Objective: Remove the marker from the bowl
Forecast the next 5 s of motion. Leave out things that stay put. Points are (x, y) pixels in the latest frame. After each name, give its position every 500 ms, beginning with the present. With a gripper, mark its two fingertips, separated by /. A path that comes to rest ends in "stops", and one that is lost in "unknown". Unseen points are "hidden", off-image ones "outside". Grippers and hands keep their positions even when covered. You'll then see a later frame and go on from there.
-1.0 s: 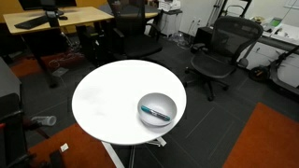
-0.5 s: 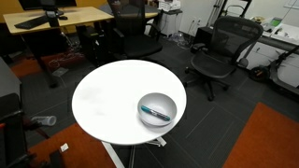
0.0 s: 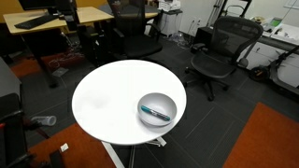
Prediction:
teal marker: (156, 113) (156, 113) (156, 113) (156, 113) (156, 113) (156, 113) (156, 113) (156, 113) (156, 113) (156, 114) (160, 106)
gripper: (75, 30)/(76, 24) (115, 46)/(119, 34) (139, 71)/(146, 56) (149, 90)/(156, 75) (155, 104)/(162, 89) (154, 113)/(161, 98) (154, 116)/(161, 102) (155, 119)/(161, 104) (153, 120)/(158, 110) (155, 117)/(156, 114) (159, 111)/(161, 108)

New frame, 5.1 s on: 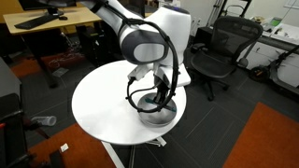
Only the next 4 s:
teal marker: (161, 105) (151, 81) (141, 61) (137, 57) (140, 62) (143, 67) (144, 72) (145, 76) (145, 76)
gripper: (160, 109)/(161, 106) (150, 84)/(152, 82) (141, 59)/(142, 57) (138, 61)/(138, 59) (142, 66)/(142, 64) (147, 68)/(147, 66) (146, 74)/(146, 72) (147, 73)/(147, 66) (145, 64)/(144, 53)

